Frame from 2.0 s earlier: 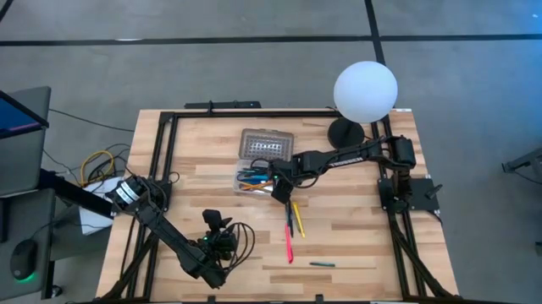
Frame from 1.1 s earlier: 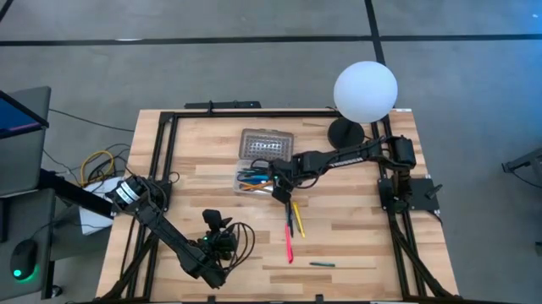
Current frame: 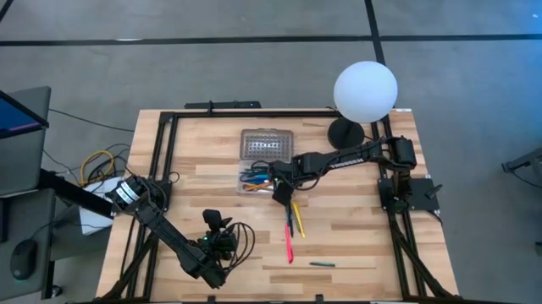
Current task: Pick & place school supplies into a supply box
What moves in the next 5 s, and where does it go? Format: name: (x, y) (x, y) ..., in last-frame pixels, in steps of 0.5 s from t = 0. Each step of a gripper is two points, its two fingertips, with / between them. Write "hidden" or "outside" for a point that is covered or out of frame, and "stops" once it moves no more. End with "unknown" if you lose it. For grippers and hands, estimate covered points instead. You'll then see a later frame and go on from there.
robot's right gripper: (283, 187)/(287, 180) (282, 185)/(286, 178) (287, 181)/(291, 175) (287, 182)/(291, 176) (290, 183)/(294, 178) (291, 185)/(293, 181) (292, 181)/(292, 181) (282, 181)/(282, 181) (276, 186)/(278, 179) (301, 191)/(304, 183) (311, 234)/(312, 226)

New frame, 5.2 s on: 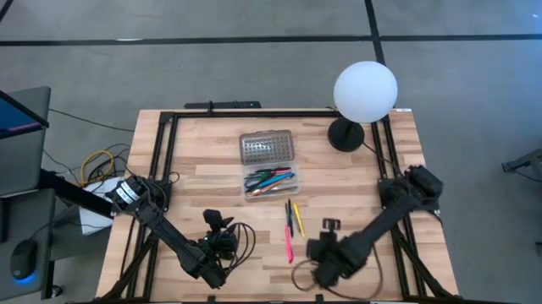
green crayon: (322, 264) (322, 264) (322, 264) (322, 263) (322, 262) hidden hidden hidden (274, 188) stops
robot's left gripper: (233, 217)/(235, 223) (243, 215)/(245, 221) (244, 218)/(246, 225) (244, 218)/(245, 225) (243, 220)/(244, 227) (234, 227)/(236, 234) (226, 237)/(229, 244) (224, 242)/(226, 249) (230, 239)/(232, 246) (261, 238)/(261, 245) (284, 241)/(280, 248)
robot's right gripper: (319, 248)/(320, 241) (323, 264)/(323, 257) (323, 267)/(324, 260) (323, 265)/(323, 261) (321, 260)/(321, 260) (298, 240)/(298, 240) (276, 190)/(276, 190) (273, 182)/(274, 176) (283, 205)/(283, 196) (307, 238)/(307, 230) (322, 262)/(322, 253)

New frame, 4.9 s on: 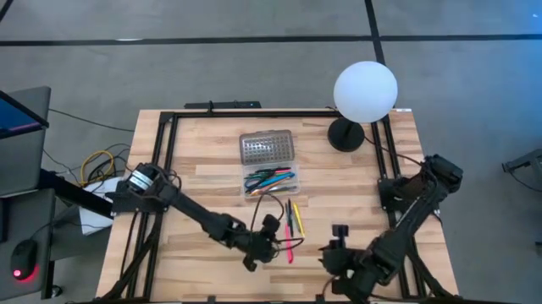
pink pen: (289, 244) (289, 244) (293, 242) (293, 242) (292, 242) (292, 242) (291, 243) (286, 244) (281, 245) (275, 235) (269, 224)
robot's left gripper: (282, 242)/(278, 249) (293, 242)/(288, 248) (295, 238)/(291, 244) (287, 234)/(285, 241) (280, 240)/(278, 244) (280, 241)/(279, 244) (280, 243)/(279, 245) (272, 244)/(272, 247) (266, 244)/(265, 246) (259, 240)/(259, 241) (259, 224)/(259, 225)
robot's right gripper: (319, 258)/(319, 250) (330, 273)/(331, 264) (333, 277)/(333, 268) (332, 275)/(332, 266) stops

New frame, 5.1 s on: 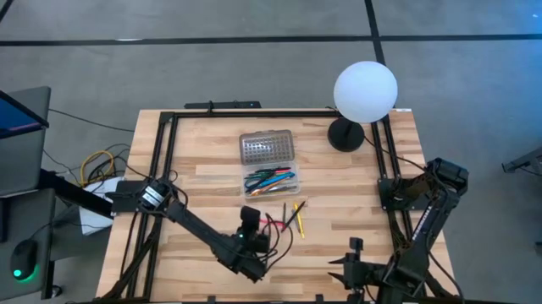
pink pen: (268, 222) (265, 197) (263, 174) stops
black pen: (293, 217) (293, 217) (293, 217) (293, 217) (293, 217) (293, 217) (293, 217) (296, 219) (295, 217) (288, 210) (279, 201)
robot's left gripper: (259, 219)/(259, 220) (257, 188)/(257, 189) (255, 175)/(256, 178) (260, 184)/(260, 190) (249, 232)/(249, 238) (237, 255)/(238, 262) (236, 256)/(238, 262) (236, 251)/(238, 258) stops
robot's right gripper: (328, 272)/(329, 263) (327, 270)/(327, 261) (327, 270)/(327, 261) (320, 254)/(320, 246) (304, 229)/(304, 222) (293, 226)/(291, 219) (293, 223)/(291, 217) (293, 219)/(292, 218) (290, 218)/(290, 217) (288, 213)/(288, 212) (280, 183)/(280, 182)

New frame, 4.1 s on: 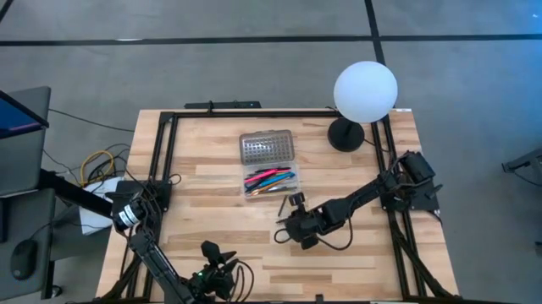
black pen: (295, 217) (286, 208) (277, 199) (270, 192) stops
robot's left gripper: (236, 251)/(238, 258) (236, 251)/(238, 258) (237, 251)/(238, 257) (237, 251)/(238, 257) (237, 251)/(238, 257) (237, 251)/(238, 257) (237, 251)/(238, 257) (237, 251)/(238, 257) (237, 251)/(238, 257) (246, 241)/(248, 247) (257, 217)/(259, 222)
robot's right gripper: (290, 218)/(290, 218) (288, 208)/(288, 208) (277, 181)/(277, 180) (267, 181)/(267, 179) (267, 183)/(267, 180) (267, 183)/(267, 181) (266, 184)/(266, 181) (266, 186)/(266, 181) (273, 196)/(272, 186) (306, 220)/(307, 212) (309, 223)/(312, 217)

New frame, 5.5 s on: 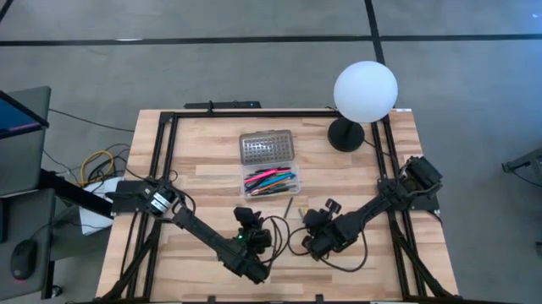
yellow pen: (310, 226) (310, 226) (311, 227) (315, 231) (318, 233) hidden hidden hidden (334, 248) stops
robot's left gripper: (260, 211)/(262, 217) (260, 214)/(262, 219) (269, 227)/(269, 233) (269, 226)/(269, 232) (268, 226)/(269, 232) (267, 229)/(267, 235) (281, 217)/(282, 223) (293, 216)/(293, 223) (290, 221)/(290, 227) (268, 234)/(267, 241) (264, 236)/(263, 242)
robot's right gripper: (310, 223)/(313, 218) (309, 223)/(313, 217) (310, 225)/(313, 220) (312, 227)/(316, 222) (323, 233)/(325, 230) (326, 236)/(328, 234) (326, 240)/(327, 238) (327, 241)/(329, 239) (332, 246)/(333, 245) stops

